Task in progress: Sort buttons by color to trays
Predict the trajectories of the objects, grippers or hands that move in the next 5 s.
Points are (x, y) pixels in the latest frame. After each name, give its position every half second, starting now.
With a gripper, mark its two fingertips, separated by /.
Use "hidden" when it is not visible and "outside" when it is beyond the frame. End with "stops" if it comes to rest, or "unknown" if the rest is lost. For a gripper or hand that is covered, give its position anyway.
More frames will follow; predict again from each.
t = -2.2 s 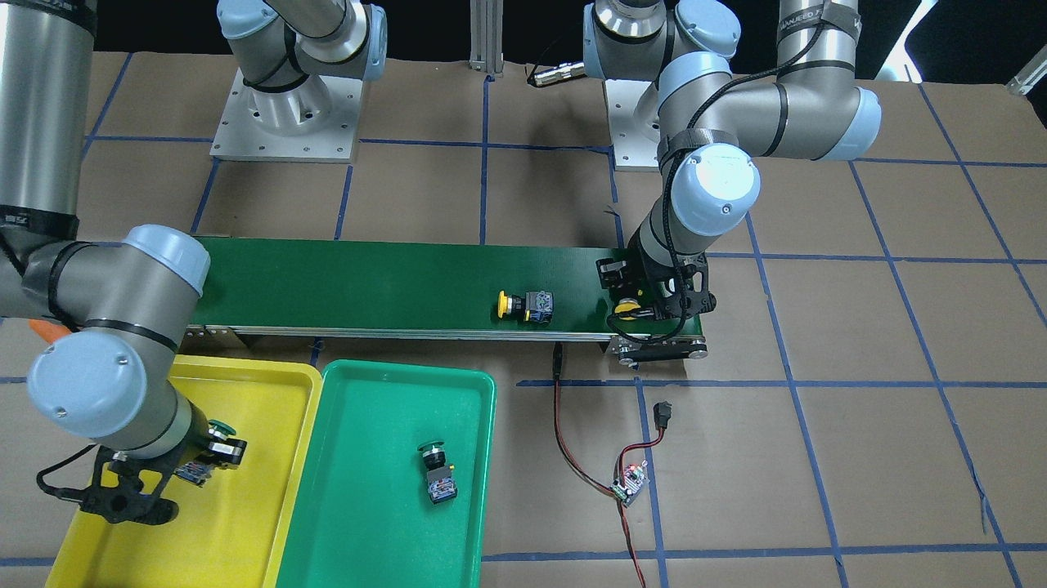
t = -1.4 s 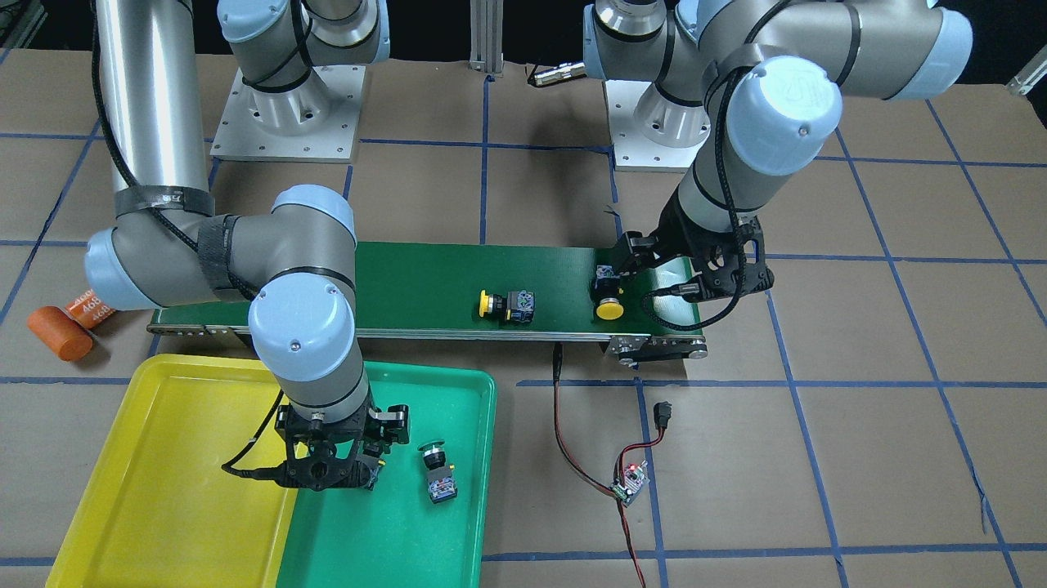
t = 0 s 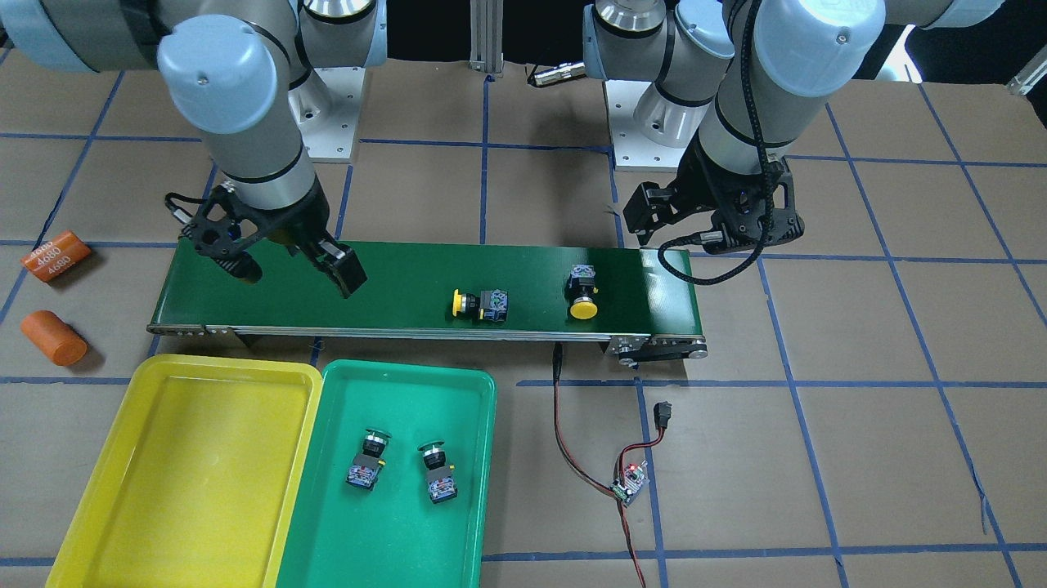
yellow push button: (481, 304) (467, 304) (454, 304) (443, 304) (432, 304) (405, 309) (374, 316) (336, 331) (281, 368) (227, 406) (185, 434)
yellow push button: (582, 292) (570, 292) (558, 292) (547, 291) (537, 291) (526, 291) (515, 291) (504, 291) (494, 290) (484, 290) (473, 289)
robot's left gripper: (713, 226)/(644, 237) (730, 223)/(660, 235) (739, 214)/(665, 218) (753, 213)/(679, 218) (753, 212)/(680, 217) (754, 205)/(680, 210) (764, 205)/(688, 206) stops
robot's right gripper: (378, 301)/(336, 262) (425, 309)/(388, 269) (432, 307)/(397, 265) (433, 311)/(404, 266) (434, 327)/(409, 280) (432, 325)/(411, 284) (414, 313)/(399, 294) (321, 345)/(300, 329) (196, 410)/(169, 398) (195, 432)/(158, 419) (260, 404)/(194, 389)

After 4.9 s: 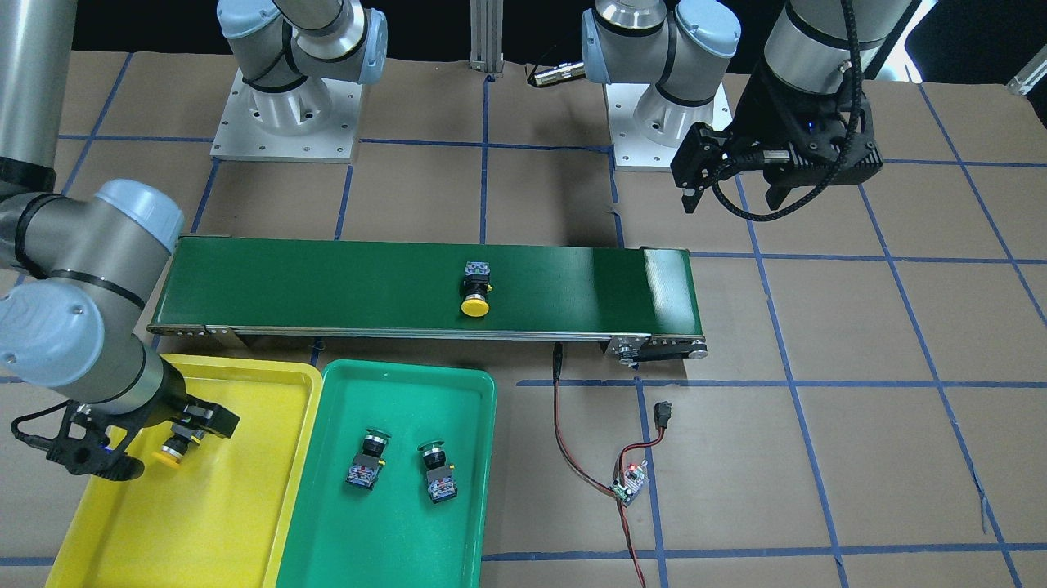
yellow push button: (476, 289) (464, 289) (451, 289) (447, 288) (444, 288) (435, 289) (422, 293) (386, 320) (254, 436) (254, 454) (254, 471)
robot's right gripper: (234, 421)/(169, 402) (356, 327)/(286, 323) (443, 282)/(379, 289) (453, 284)/(396, 290) (456, 284)/(398, 290) (453, 281)/(398, 285) (435, 287)/(414, 288) (371, 340)/(348, 338) (257, 451)/(234, 446) (238, 446)/(190, 433) (228, 283)/(151, 264)

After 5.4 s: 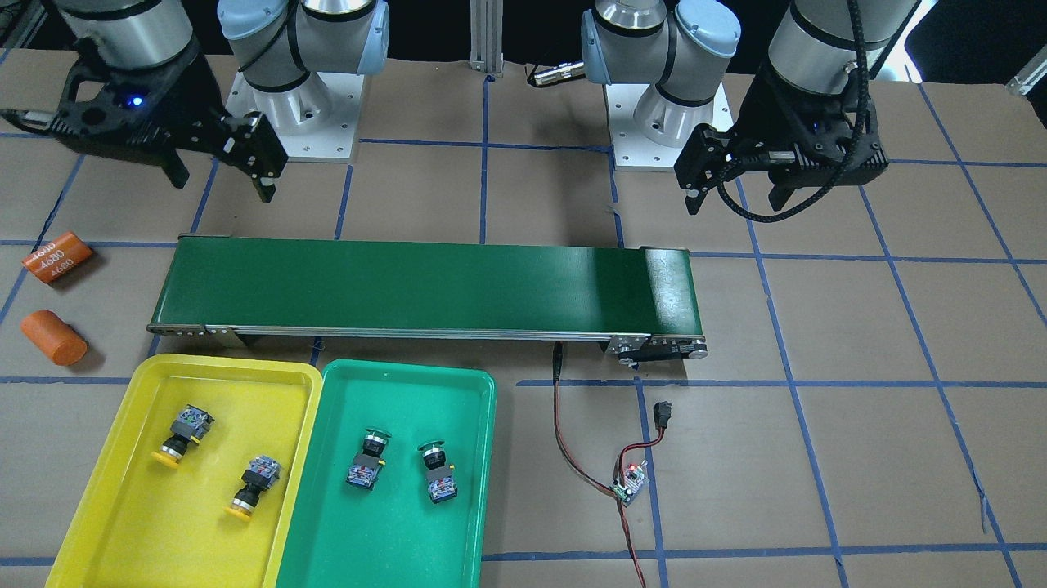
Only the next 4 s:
robot's right gripper: (285, 188)/(206, 177) (318, 193)/(242, 185) (311, 168)/(235, 159) (305, 164)/(228, 155) (302, 163)/(225, 153) (303, 163)/(226, 153) (304, 164)/(227, 154) (309, 167)/(235, 157) (314, 174)/(242, 164)

